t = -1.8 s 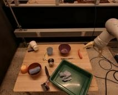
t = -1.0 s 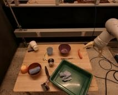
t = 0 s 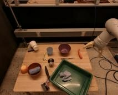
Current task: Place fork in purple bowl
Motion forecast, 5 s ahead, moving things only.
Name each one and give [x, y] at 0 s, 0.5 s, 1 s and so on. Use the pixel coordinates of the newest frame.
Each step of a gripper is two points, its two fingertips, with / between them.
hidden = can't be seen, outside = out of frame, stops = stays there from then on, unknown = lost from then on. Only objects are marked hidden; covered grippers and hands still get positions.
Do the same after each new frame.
robot's right gripper: [96, 57]/[83, 49] [96, 57]/[83, 49] [92, 54]/[80, 46] [86, 51]/[74, 43] [85, 52]/[73, 45] [79, 58]/[67, 51] [75, 60]/[63, 55] [72, 60]/[61, 56] [73, 58]/[61, 54] [72, 59]/[61, 56] [71, 60]/[60, 56]

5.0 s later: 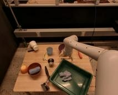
metal fork: [68, 59] [68, 59] [68, 59] [68, 59] [68, 58] [68, 58] [75, 57] [79, 53] [76, 49] [71, 48] [67, 49]
robot's right gripper: [71, 60]/[60, 56] [70, 60]/[59, 56] [70, 60]/[60, 57] [70, 60]/[61, 57] [67, 60]/[63, 59] [66, 59]/[65, 59] [72, 57]/[71, 57] [77, 53]/[77, 52] [74, 48]/[74, 47] [67, 46]/[66, 45] [65, 49]/[60, 47]

